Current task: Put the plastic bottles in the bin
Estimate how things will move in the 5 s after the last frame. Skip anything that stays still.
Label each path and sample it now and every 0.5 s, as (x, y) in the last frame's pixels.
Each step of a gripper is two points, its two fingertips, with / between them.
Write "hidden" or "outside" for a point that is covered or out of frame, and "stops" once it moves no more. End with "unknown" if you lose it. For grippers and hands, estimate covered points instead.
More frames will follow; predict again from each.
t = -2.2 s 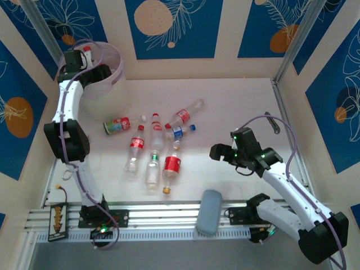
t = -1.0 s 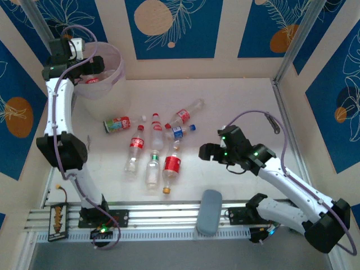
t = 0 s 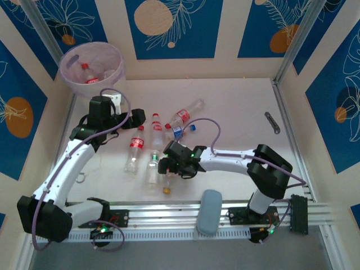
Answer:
large red-label bottle with yellow cap: (172, 165) (175, 165) (184, 157) (190, 142) (188, 140) (189, 139) (189, 133) (160, 72) (137, 56) (118, 56) (98, 55)
robot's left gripper: (124, 117)/(143, 114) (131, 134)/(147, 129) (140, 131)/(153, 125) (170, 135)/(179, 131) (185, 138)/(192, 135) (188, 136)/(193, 135) (188, 132)/(193, 131) (165, 75)/(171, 74) (100, 35)/(107, 31) (76, 36)/(84, 30) (90, 57)/(97, 52)
robot's right gripper: (164, 169)/(183, 170) (167, 171)/(183, 172) (179, 163)/(191, 163) (185, 154)/(192, 151) (183, 151)/(188, 148) (182, 150)/(188, 147) (188, 150)/(198, 146) (207, 143)/(223, 145) (213, 145)/(229, 149) (215, 148)/(232, 153) (216, 151)/(232, 156)

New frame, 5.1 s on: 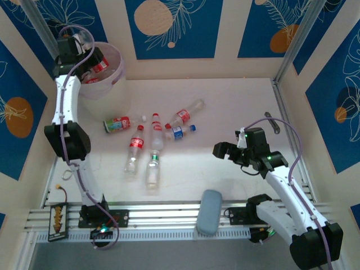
large red-label bottle with yellow cap: (94, 55) (98, 64) (98, 69) (98, 72) (98, 73) (98, 75) (101, 77) stops
clear bottle with green neck label: (153, 170) (153, 170) (153, 170) (153, 170) (153, 170) (153, 170) (153, 170) (153, 170) (155, 169) (160, 165) (165, 161)
robot's left gripper: (92, 59)/(100, 54) (101, 68)/(108, 64) (100, 71)/(111, 65) (91, 68)/(107, 61) (92, 63)/(101, 58) (98, 70)/(105, 67) (91, 72)/(107, 66) (65, 57)/(88, 51) (105, 112)/(123, 107) (108, 131)/(126, 126) (114, 134)/(131, 129)
robot's right gripper: (216, 151)/(232, 156) (216, 152)/(232, 157) (216, 152)/(232, 157) (216, 153)/(232, 157) (214, 154)/(231, 158) (213, 155)/(230, 159) (211, 154)/(228, 157) (189, 158)/(206, 159) (147, 175)/(166, 171) (149, 172)/(167, 169) (164, 172)/(181, 170)

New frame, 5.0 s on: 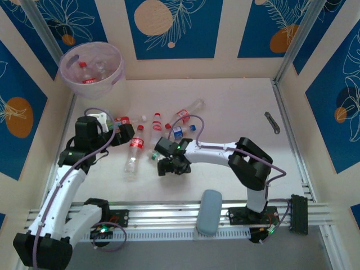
clear bottle with green neck label: (165, 161) (166, 161) (166, 161) (166, 161) (166, 161) (166, 161) (166, 160) (172, 155) (178, 147) (173, 147) (171, 144)
robot's left gripper: (114, 134)/(132, 129) (121, 133)/(138, 128) (122, 133)/(138, 128) (122, 132)/(138, 128) (122, 132)/(138, 128) (123, 133)/(139, 129) (123, 134)/(139, 130) (130, 136)/(143, 129) (151, 136)/(159, 127) (164, 136)/(168, 129) (164, 134)/(167, 130)
robot's right gripper: (165, 172)/(182, 170) (169, 170)/(187, 161) (173, 167)/(184, 151) (168, 157)/(174, 139) (166, 161)/(172, 145) (171, 172)/(178, 156) (171, 170)/(179, 157) (175, 162)/(182, 153) (179, 155)/(188, 149) (172, 153)/(180, 146) (169, 154)/(180, 146)

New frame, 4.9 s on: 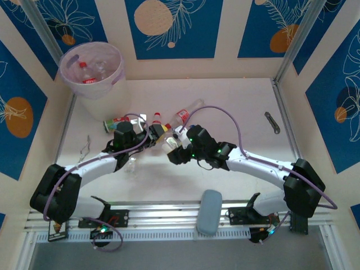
clear bottle with green neck label: (172, 146) (167, 136) (114, 67) (76, 50) (77, 59) (85, 71) (87, 74) (91, 75) stops
robot's left gripper: (164, 133)/(167, 129) (162, 122)/(166, 119) (106, 46)/(109, 42) (56, 41)/(60, 35) (63, 44)/(71, 40) (77, 64)/(85, 62) (79, 67)/(91, 64) (73, 61)/(93, 56) (80, 59)/(92, 56) (90, 74)/(100, 71) (77, 62)/(94, 57)
robot's right gripper: (170, 154)/(179, 146) (182, 145)/(198, 136) (191, 149)/(209, 143) (194, 152)/(211, 147) (196, 155)/(213, 149) (197, 157)/(215, 151) (198, 157)/(215, 152) (198, 157)/(216, 152) (198, 157)/(216, 152) (198, 158)/(216, 152) (200, 153)/(219, 149)

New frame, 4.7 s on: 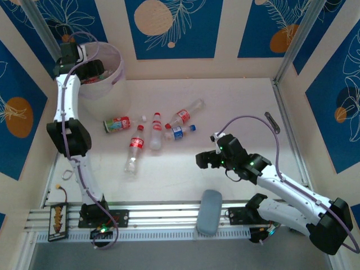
small blue-label bottle: (179, 132) (179, 132) (179, 132) (179, 132) (176, 138) (172, 144) (170, 145) (173, 143) (178, 140) (173, 134) (169, 127)
robot's left gripper: (88, 72)/(101, 68) (74, 67)/(93, 62) (137, 124)/(152, 122) (150, 139)/(162, 137) (149, 139)/(161, 137) (148, 138)/(160, 136) (127, 135)/(139, 131) (138, 138)/(149, 132) (160, 140)/(168, 130) (174, 139)/(179, 132) (175, 137)/(178, 132)
robot's right gripper: (200, 157)/(218, 152) (201, 146)/(220, 143) (191, 117)/(202, 117) (189, 119)/(193, 119) (193, 134)/(197, 134) (180, 147)/(194, 139) (171, 155)/(184, 146) (175, 153)/(185, 147) (176, 152)/(185, 147) (172, 152)/(181, 148) (171, 152)/(184, 147)

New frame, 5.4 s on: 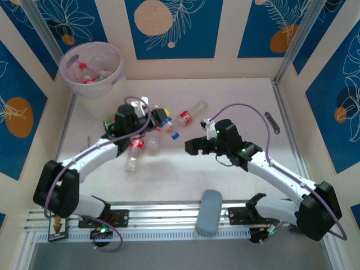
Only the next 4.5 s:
small blue-label bottle: (165, 121) (137, 89) (108, 70) (87, 58) (92, 67) (95, 69) stops
robot's left gripper: (164, 117)/(168, 114) (102, 51)/(109, 48) (78, 45)/(84, 40) (82, 53)/(88, 48) (91, 65)/(97, 61) (88, 70)/(102, 62) (83, 62)/(98, 54) (65, 52)/(89, 47) (142, 84)/(163, 92) (174, 103)/(189, 112)
robot's right gripper: (186, 144)/(200, 140) (194, 148)/(209, 147) (196, 150)/(213, 148) (198, 152)/(215, 149) (201, 152)/(218, 150) (201, 151)/(218, 149) (206, 151)/(225, 150) (205, 146)/(223, 148) (216, 139)/(233, 145) (216, 143)/(233, 149)

